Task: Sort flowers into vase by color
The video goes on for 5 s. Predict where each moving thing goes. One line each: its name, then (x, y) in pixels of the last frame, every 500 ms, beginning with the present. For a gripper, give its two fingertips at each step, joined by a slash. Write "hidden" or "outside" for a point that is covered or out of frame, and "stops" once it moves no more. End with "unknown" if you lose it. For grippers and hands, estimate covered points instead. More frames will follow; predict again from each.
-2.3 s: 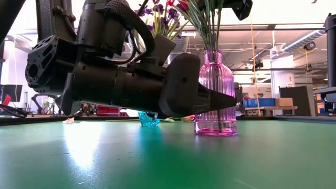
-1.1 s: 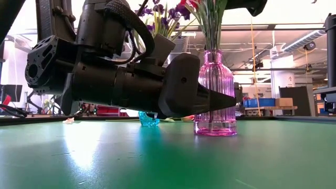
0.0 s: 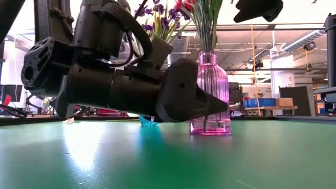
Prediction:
robot's left gripper: (204, 108)/(223, 106) (205, 97)/(224, 91) (201, 99)/(220, 95) (196, 94)/(215, 92) (190, 90)/(208, 89) (187, 93)/(206, 91) (186, 94)/(206, 93) (183, 94)/(202, 93) (179, 96)/(198, 96) (175, 99)/(193, 99) (174, 100)/(192, 100)
robot's right gripper: (237, 10)/(235, 21) (238, 15)/(237, 25) (238, 16)/(237, 25) (237, 17)/(236, 26) (238, 18)/(236, 26) (244, 29)/(243, 35) (243, 29)/(243, 35) (243, 30)/(243, 35) stops

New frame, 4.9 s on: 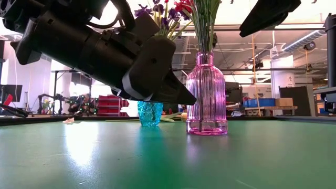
robot's left gripper: (174, 100)/(192, 100) (167, 96)/(184, 96) (164, 97)/(181, 97) (149, 85)/(162, 84) (122, 41)/(127, 33) outside outside outside outside outside outside
robot's right gripper: (241, 32)/(242, 36) (243, 36)/(243, 39) (249, 50)/(249, 51) (236, 59)/(238, 56) (228, 62)/(232, 59) (217, 73)/(222, 73) (209, 83)/(213, 84) (189, 97)/(192, 99) (180, 97)/(182, 99) (179, 104)/(182, 105) (182, 120)/(185, 120)

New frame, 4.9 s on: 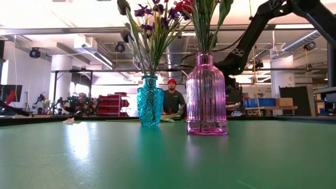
pink tulip with green leaves: (168, 119) (169, 118) (175, 114) (191, 106) (224, 114) (231, 119) (231, 119) (233, 119) (226, 74) hidden hidden
robot's right gripper: (182, 117)/(184, 118) (185, 121)/(186, 121) (197, 113)/(197, 113) (227, 83)/(228, 84) (256, 78)/(259, 81) (236, 103)/(239, 104) (228, 123)/(230, 121) (229, 121)/(229, 121) (221, 75)/(221, 75) (220, 11)/(220, 11) outside

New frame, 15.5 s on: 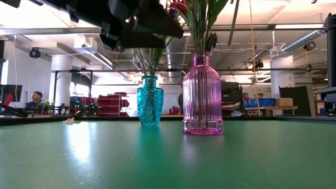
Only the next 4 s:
pink tulip with green leaves: (236, 11) (236, 11) (236, 11) (236, 11) (236, 11) (228, 11) (215, 12) (210, 13) (208, 14)
robot's left gripper: (164, 43)/(180, 33) (163, 47)/(181, 34) (160, 47)/(181, 36) (178, 65)/(202, 57) (180, 83)/(207, 76) (188, 90)/(214, 82) (193, 92)/(216, 86) (195, 97)/(215, 92) (196, 98)/(213, 94)

